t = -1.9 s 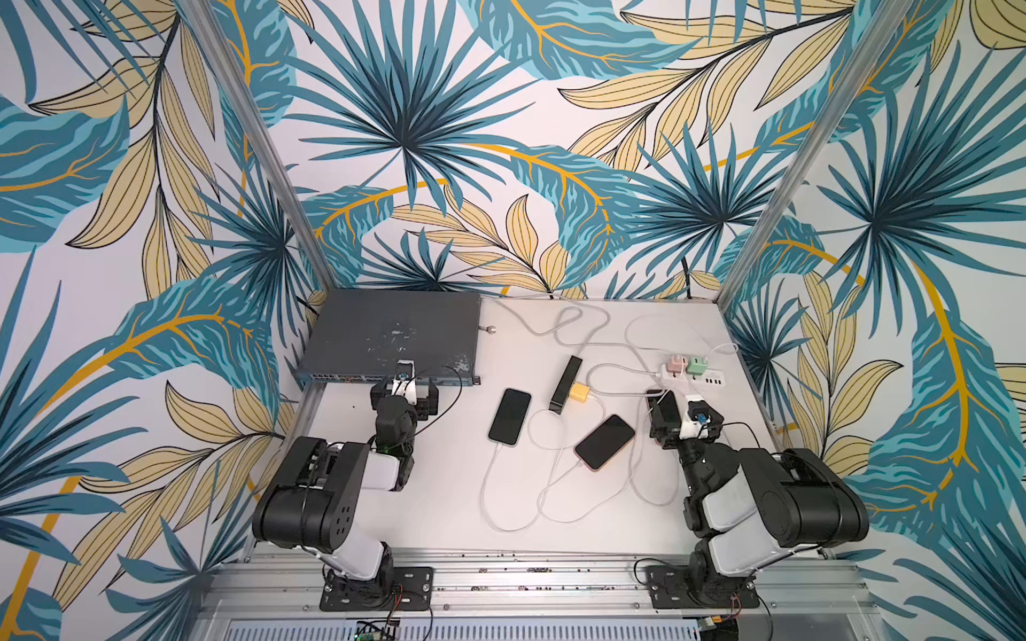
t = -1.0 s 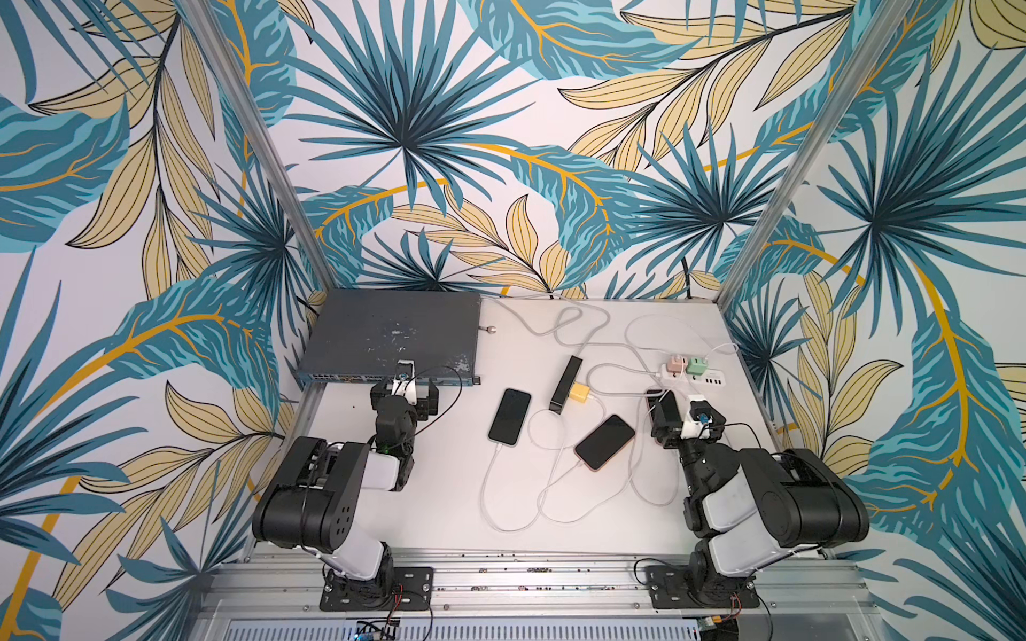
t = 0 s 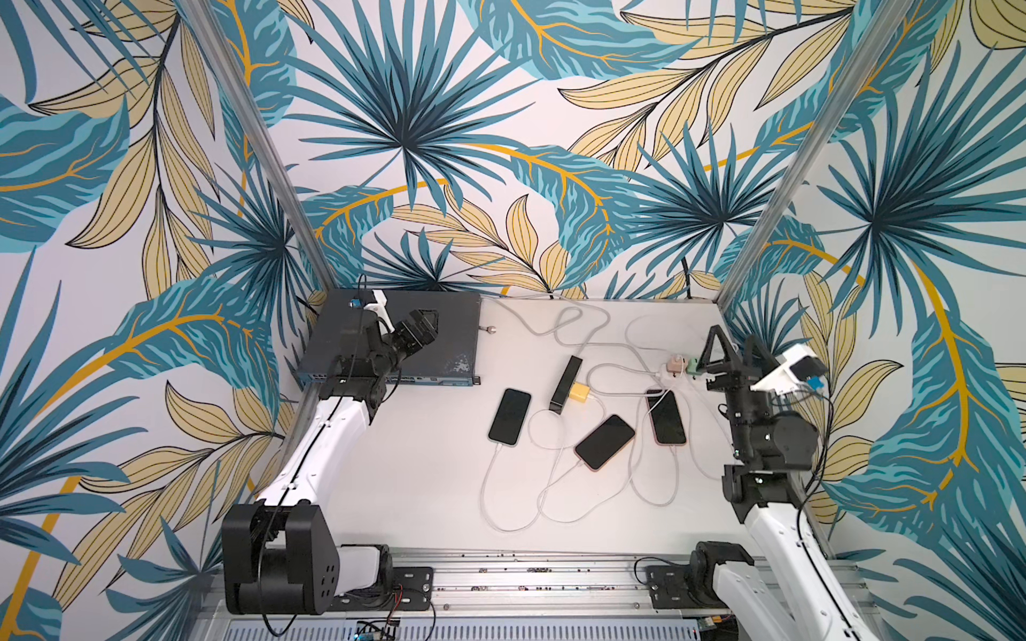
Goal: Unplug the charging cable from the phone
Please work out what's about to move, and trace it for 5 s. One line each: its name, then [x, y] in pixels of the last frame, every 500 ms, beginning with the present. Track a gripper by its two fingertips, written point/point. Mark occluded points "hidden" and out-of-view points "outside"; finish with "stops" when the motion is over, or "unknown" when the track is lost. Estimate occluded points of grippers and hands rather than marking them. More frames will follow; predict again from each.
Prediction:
robot's left gripper: [408, 332]/[436, 313] [454, 344]/[488, 332] [497, 377]/[537, 377] [497, 392]/[537, 397] [495, 393]/[530, 399] [493, 401]/[527, 408] [495, 397]/[530, 405] [494, 402]/[529, 411] [495, 404]/[527, 413] [498, 403]/[526, 411] [499, 393]/[527, 401]
robot's right gripper: [714, 326]/[748, 335] [669, 319]/[695, 324] [624, 343]/[655, 344] [594, 367]/[629, 365] [598, 384]/[632, 383] [600, 388]/[634, 388] [599, 394]/[633, 396] [599, 396]/[632, 399] stops

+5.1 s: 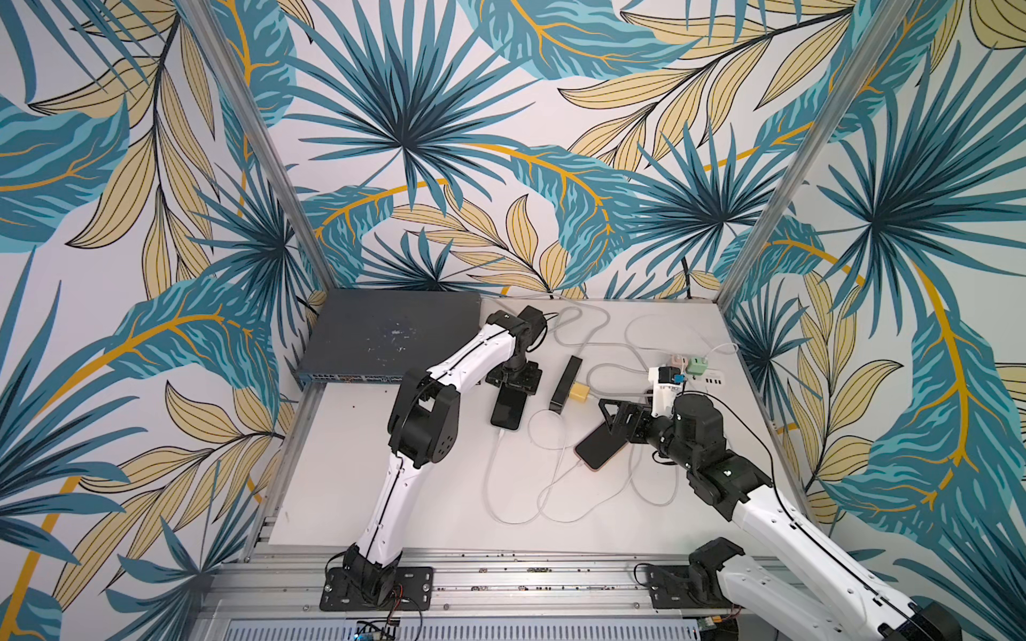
black phone with light blue case: [511, 402] [513, 385] [515, 376] [518, 370] [520, 363] [519, 372] [516, 385] [515, 396] [513, 407] stops
robot's left gripper: [501, 387]/[529, 394] [501, 375]/[530, 383] [506, 338]/[540, 344] [510, 339]/[544, 345] [510, 341]/[544, 347] [510, 345]/[543, 351] [505, 364]/[538, 369] [504, 376]/[536, 381] [503, 388]/[532, 396] stops
robot's right gripper: [600, 402]/[632, 406] [593, 406]/[625, 409] [560, 407]/[588, 404] [549, 400]/[576, 394] [548, 404]/[575, 397] [552, 408]/[579, 402] [565, 416]/[592, 411] [574, 425]/[602, 422] [575, 429]/[602, 426] [578, 430]/[607, 429] [585, 433]/[613, 435]

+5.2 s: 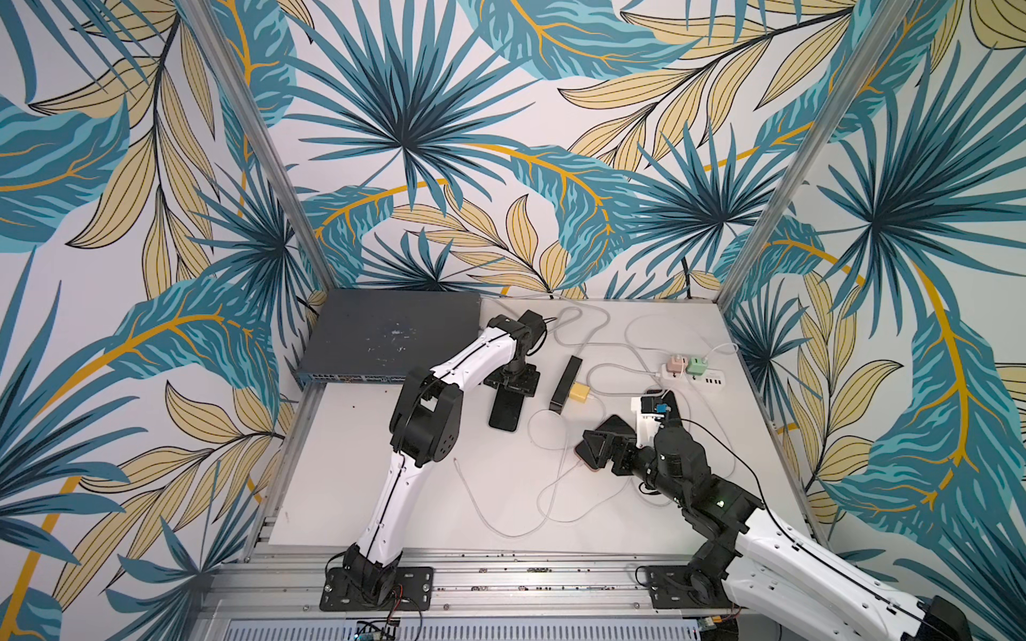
robot's left gripper: [497, 387]/[526, 394] [493, 386]/[526, 394] [496, 346]/[537, 348] [541, 364]/[580, 370] [587, 400]/[627, 422] [586, 417]/[619, 443] [588, 423]/[618, 448] [589, 424]/[619, 450] stops
robot's right gripper: [585, 433]/[614, 435] [589, 434]/[619, 436] [593, 416]/[628, 418] [624, 395]/[662, 406] [672, 394]/[708, 419] [684, 411]/[719, 439] [680, 417]/[714, 444] stops

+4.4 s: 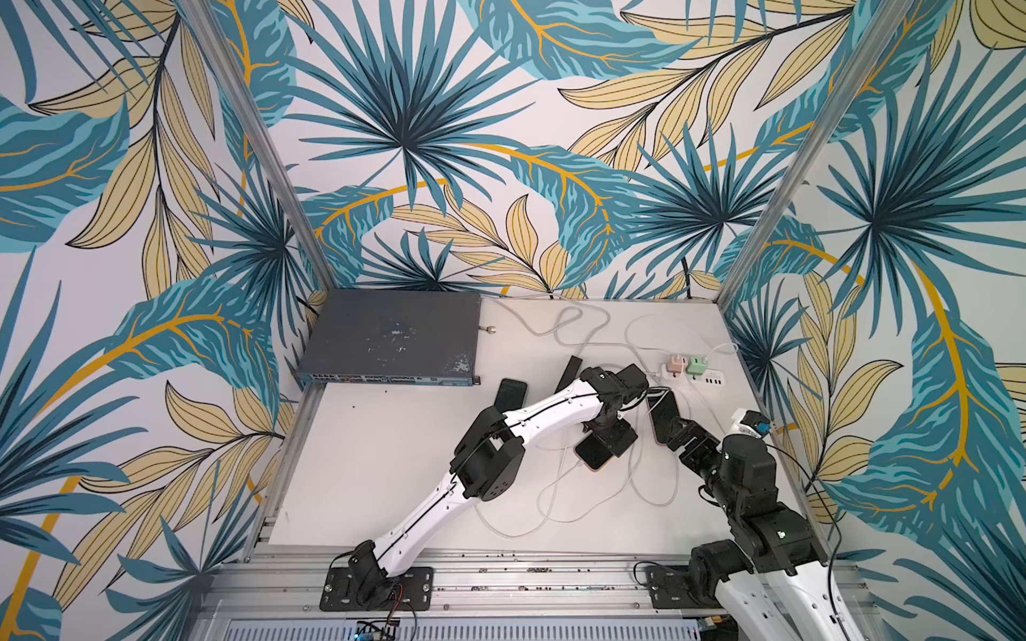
black phone with pink case: [604, 442] [603, 441] [602, 440] [602, 437] [600, 431] [592, 421] [584, 410] [582, 405] [581, 405] [579, 401] [578, 396]
white charging cable of the pink phone: [593, 482] [593, 482] [593, 482] [593, 482] [592, 480] [587, 476] [583, 469] [580, 465] stops
robot's left gripper: [591, 425]/[621, 451] [593, 428]/[620, 452] [594, 428]/[618, 449] [593, 420]/[618, 438] [594, 416]/[621, 433] [581, 410]/[607, 427] [575, 394]/[603, 412] [573, 390]/[600, 408] [573, 390]/[601, 408] [570, 388]/[598, 405] [572, 381]/[601, 396]
robot's right gripper: [674, 420]/[707, 445] [674, 420]/[707, 446] [673, 421]/[705, 447] [660, 429]/[689, 451] [645, 433]/[669, 450] [621, 430]/[637, 441] [592, 436]/[607, 443] [567, 441]/[580, 447] [558, 438]/[569, 443] [555, 431]/[564, 436] [547, 433]/[556, 438]

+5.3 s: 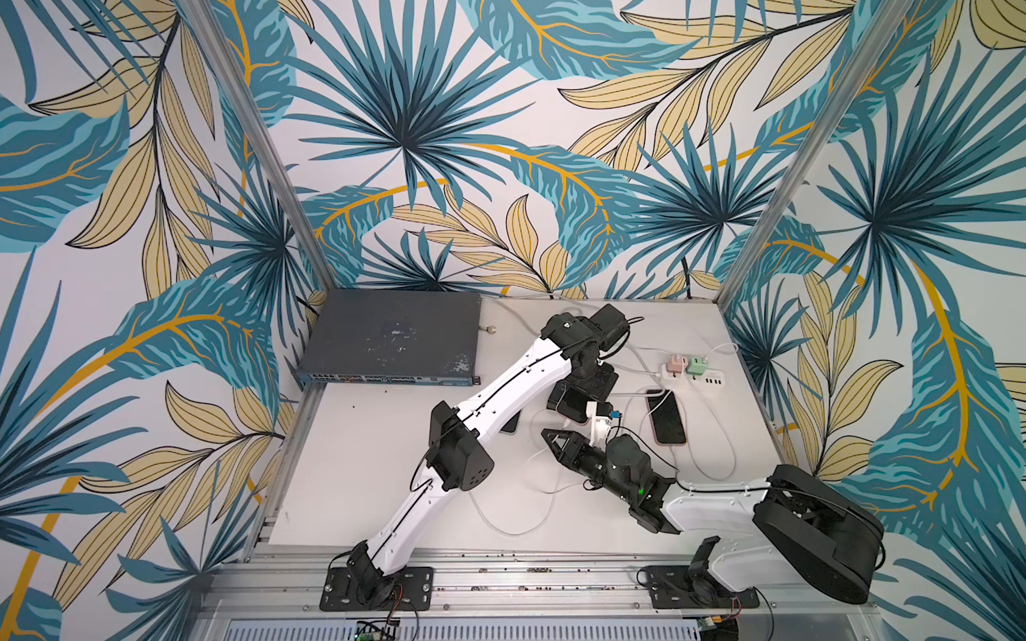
black phone with pink case: [579, 394] [579, 395] [579, 401] [580, 415] [580, 429] stops
white charging cable of the pink phone: [580, 460] [580, 461] [583, 465] [591, 474] [598, 483] [602, 489] stops
robot's left gripper: [574, 380]/[604, 395] [574, 379]/[603, 394] [577, 376]/[598, 386] [575, 372]/[596, 382] [571, 373]/[596, 385] [554, 402]/[584, 417] [560, 413]/[590, 428] [553, 410]/[584, 425] [547, 409]/[587, 423] [541, 418]/[583, 428] [551, 412]/[597, 425]
robot's right gripper: [543, 432]/[550, 436] [545, 433]/[550, 437] [550, 442]/[551, 442] [557, 445]/[558, 445] [578, 462]/[579, 463] [581, 473]/[582, 474] [575, 470]/[587, 479] [586, 481]/[604, 495] [592, 460]/[617, 473] [600, 435]/[633, 446] [608, 426]/[643, 437]

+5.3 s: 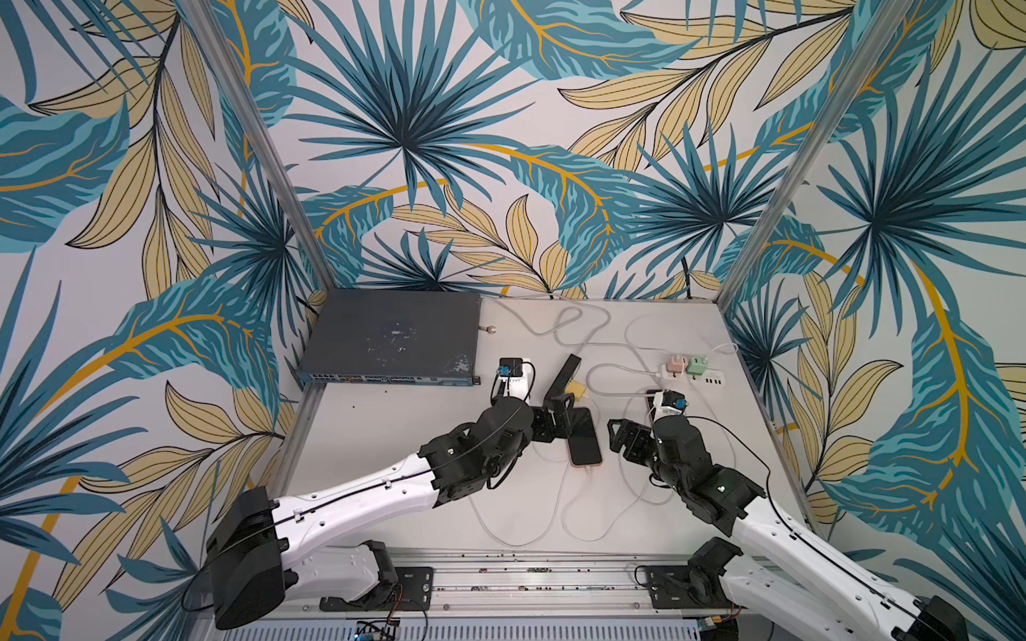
black phone with pink case: [582, 436] [582, 436] [582, 436] [582, 436] [582, 436] [582, 436] [580, 434] [578, 406] [575, 388] stops
white charging cable of the pink phone: [604, 494] [604, 494] [604, 494] [604, 494] [604, 494] [604, 494] [603, 494] [597, 475] [588, 458] stops
robot's left gripper: [531, 395]/[573, 398] [577, 403]/[619, 405] [567, 436]/[607, 435] [559, 441]/[597, 439] [561, 441]/[600, 439] [564, 444]/[599, 442] [564, 440]/[594, 439] [561, 401]/[595, 403] [557, 387]/[592, 390] stops
robot's right gripper: [610, 423]/[644, 434] [635, 413]/[671, 430] [651, 414]/[686, 432] [649, 422]/[683, 440] [648, 426]/[682, 444] [647, 429]/[680, 447] [645, 433]/[677, 451] [623, 434]/[647, 443] [589, 430]/[600, 429] [571, 433]/[579, 431] [567, 431]/[571, 429]

